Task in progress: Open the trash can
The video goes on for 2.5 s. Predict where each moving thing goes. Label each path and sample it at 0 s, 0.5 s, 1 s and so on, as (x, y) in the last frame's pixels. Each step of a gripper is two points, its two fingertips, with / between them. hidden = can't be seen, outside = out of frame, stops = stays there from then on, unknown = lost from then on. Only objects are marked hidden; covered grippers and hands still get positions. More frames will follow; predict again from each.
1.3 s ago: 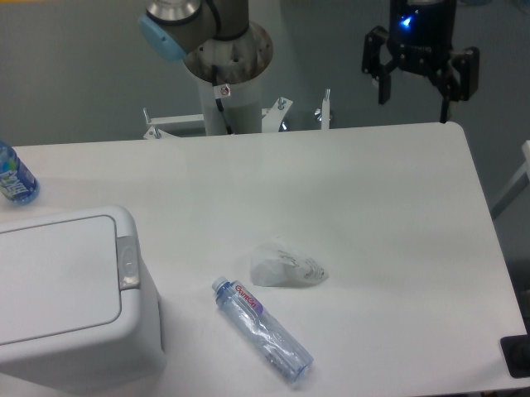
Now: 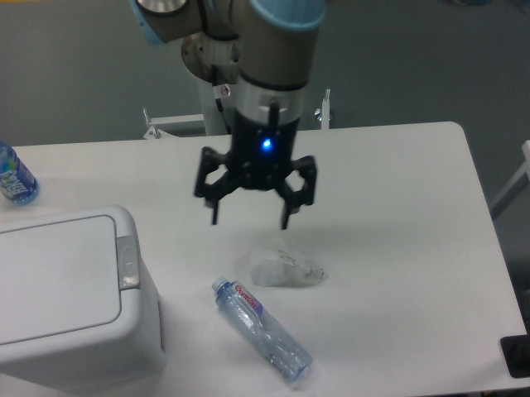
gripper: (281, 225)/(217, 221) (223, 256)/(157, 254) (203, 263)/(137, 259) (199, 265)/(133, 260) stops

